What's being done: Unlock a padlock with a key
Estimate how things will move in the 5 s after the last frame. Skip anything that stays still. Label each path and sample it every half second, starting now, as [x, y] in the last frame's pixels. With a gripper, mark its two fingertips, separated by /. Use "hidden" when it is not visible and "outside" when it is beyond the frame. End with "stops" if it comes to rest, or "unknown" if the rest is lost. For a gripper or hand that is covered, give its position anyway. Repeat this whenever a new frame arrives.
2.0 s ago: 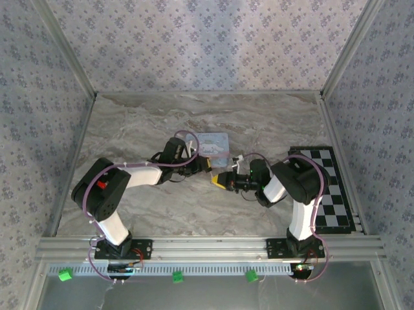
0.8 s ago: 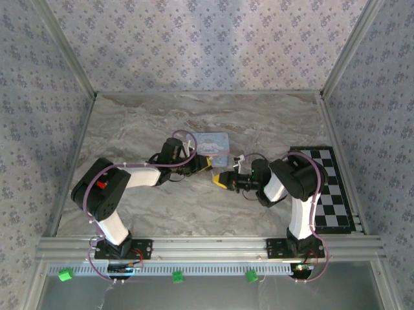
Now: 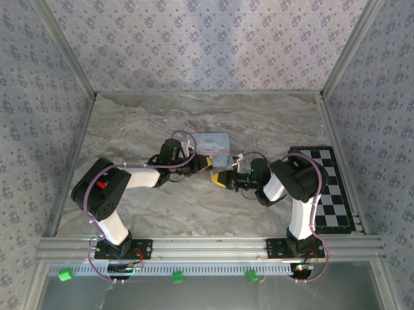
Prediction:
small padlock: [210, 167] [210, 166] [210, 165] [211, 165] [211, 164] [211, 163] [211, 162] [211, 161] [212, 160] stops
small silver key: [212, 174] [213, 174] [213, 173] [213, 172] [213, 171] [213, 170] [215, 169] [215, 168] [215, 167] stops
robot's left gripper: [211, 163]/[212, 162] [211, 162]/[212, 162] [211, 162]/[212, 161] [211, 161]/[212, 160] [211, 161]/[212, 160] [211, 160]/[212, 159] [211, 160]/[212, 159] [211, 158]/[212, 157] [212, 157]/[213, 156] stops
robot's right gripper: [212, 178]/[212, 178] [213, 177]/[213, 177] [213, 176]/[213, 176] [214, 174]/[214, 175] [214, 174]/[214, 174] [214, 172]/[214, 172] [216, 171]/[216, 171] [214, 170]/[214, 170] [216, 167]/[216, 167] stops

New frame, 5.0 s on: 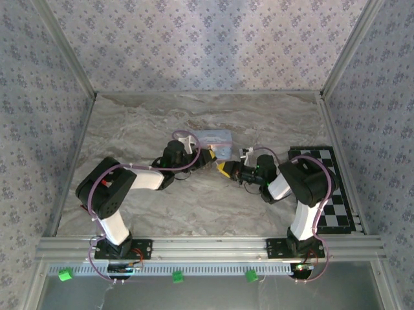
small padlock: [213, 158] [215, 157] [215, 156] [216, 158] [217, 163] [218, 167] [218, 169] [219, 168] [220, 168] [219, 165] [218, 163]
small silver key: [217, 165] [218, 164] [219, 163] [219, 165] [219, 171] [219, 175] [219, 176] [220, 176] [223, 175] [224, 172] [224, 170]
robot's left gripper: [214, 155]/[215, 154] [215, 155]/[216, 154] [216, 153]/[217, 152] [216, 154]/[217, 154] [218, 160]/[220, 159] [219, 165]/[221, 164] [219, 168]/[222, 167] [220, 168]/[222, 167] [221, 167]/[222, 167] [220, 165]/[221, 164] [219, 163]/[220, 162]
robot's right gripper: [219, 165]/[219, 165] [219, 165]/[219, 165] [220, 163]/[220, 163] [219, 165]/[219, 165] [219, 171]/[219, 171] [220, 175]/[220, 175] [218, 177]/[219, 177] [220, 176]/[220, 176] [224, 175]/[224, 175] [225, 171]/[225, 171] [224, 168]/[224, 168]

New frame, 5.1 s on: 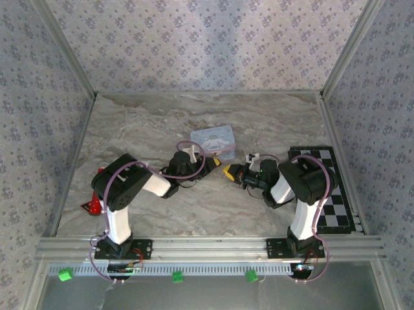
light blue tin box: [214, 145] [213, 144] [215, 145] [216, 147] [213, 149] [206, 146] stops
small padlock: [218, 163] [217, 161] [220, 162] [222, 163] [217, 166] [209, 165] stops
small silver key: [224, 169] [224, 167] [226, 165] [227, 164] [221, 170] [212, 170] [211, 172] [210, 172] [210, 172] [210, 172] hidden
robot's left gripper: [219, 163]/[220, 162] [218, 162]/[219, 161] [218, 160]/[219, 159] [224, 164]/[225, 163] [215, 164]/[216, 164] [209, 166]/[210, 165] [207, 168]/[210, 165] [199, 173]/[207, 169] [196, 175]/[205, 171] [197, 175]/[206, 172] [210, 170]/[216, 169]
robot's right gripper: [224, 168]/[224, 168] [223, 167]/[224, 167] [222, 164]/[222, 164] [228, 159]/[228, 159] [231, 165]/[232, 166] [233, 170]/[238, 174] [233, 188]/[239, 188] [230, 190]/[237, 188] [231, 190]/[234, 189] [230, 184]/[230, 184] [227, 172]/[227, 172]

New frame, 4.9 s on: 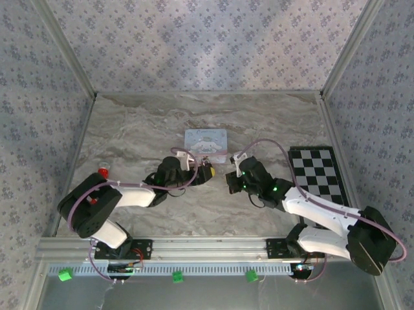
small silver key: hidden hidden hidden hidden hidden [211, 171] [214, 171] [212, 179] [213, 189] [213, 192] [213, 192]
robot's left gripper: [208, 171]/[215, 170] [218, 172]/[224, 175] [214, 171]/[219, 177] [212, 169]/[216, 175] [212, 170]/[213, 173] [213, 173]/[213, 173] [212, 175]/[213, 176] [206, 182]/[207, 183] [207, 194]/[207, 194] stops
robot's right gripper: [227, 174]/[227, 174] [225, 167]/[225, 167] [217, 164]/[217, 164] [214, 167]/[214, 167] [214, 166]/[215, 166] [215, 166]/[215, 165] [221, 173]/[227, 168] [220, 186]/[223, 178] [215, 195]/[216, 186] [213, 196]/[214, 189] [213, 194]/[214, 192]

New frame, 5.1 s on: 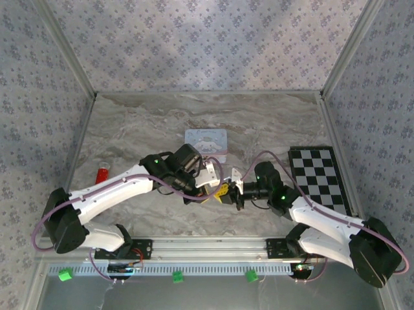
small padlock: hidden hidden [207, 165] [208, 165] [208, 165] hidden hidden hidden hidden [218, 167] [218, 167]
small silver key: [213, 192] [216, 187] [230, 172] [236, 169] [240, 170] [243, 170] [238, 174] [230, 179] [228, 178] stops
robot's left gripper: [208, 197]/[208, 197] [205, 187]/[207, 192] [182, 165]/[191, 168] [195, 168]/[205, 168] [203, 164]/[211, 163] [206, 160]/[211, 159] [210, 161]/[212, 161] [212, 166]/[214, 165] [217, 166]/[218, 164] stops
robot's right gripper: [214, 194]/[214, 193] [217, 187]/[217, 186] [235, 172]/[235, 172] [240, 171]/[240, 171] [244, 170]/[244, 170] [245, 171]/[245, 171] [243, 176]/[243, 176] [229, 181]/[230, 181] [228, 178]/[228, 178] [227, 178]/[227, 178] [225, 175]/[225, 175]

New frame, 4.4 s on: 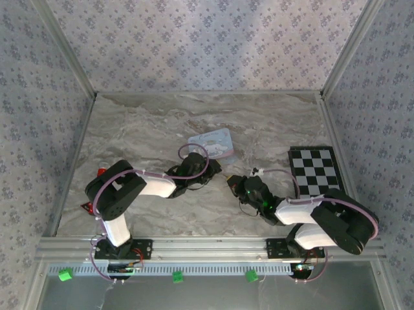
small padlock: [218, 167] [218, 167] [217, 166] [217, 166] [218, 166] [219, 166] [218, 166] [218, 166] [219, 166] [219, 167] [209, 165]
small silver key: [227, 176] [226, 176] [224, 176] [223, 175] [224, 174] [224, 173] [224, 173] [223, 172] [223, 172] [223, 171] [213, 170]
robot's left gripper: [220, 166]/[221, 164] [218, 167]/[219, 165] [218, 163]/[219, 161] [219, 164]/[220, 162] [220, 164]/[220, 162] [220, 164]/[221, 162] [220, 164]/[221, 162] [219, 164]/[220, 162] [222, 163]/[223, 161] [220, 163]/[221, 162] [211, 162]/[212, 160]
robot's right gripper: [228, 178]/[228, 178] [225, 175]/[225, 175] [225, 177]/[225, 177] [224, 175]/[225, 175] [225, 174]/[225, 175] [226, 174]/[226, 174] [226, 173]/[226, 173] [224, 172]/[224, 173] [222, 170]/[222, 170] [224, 169]/[226, 177] [230, 167]/[237, 169]

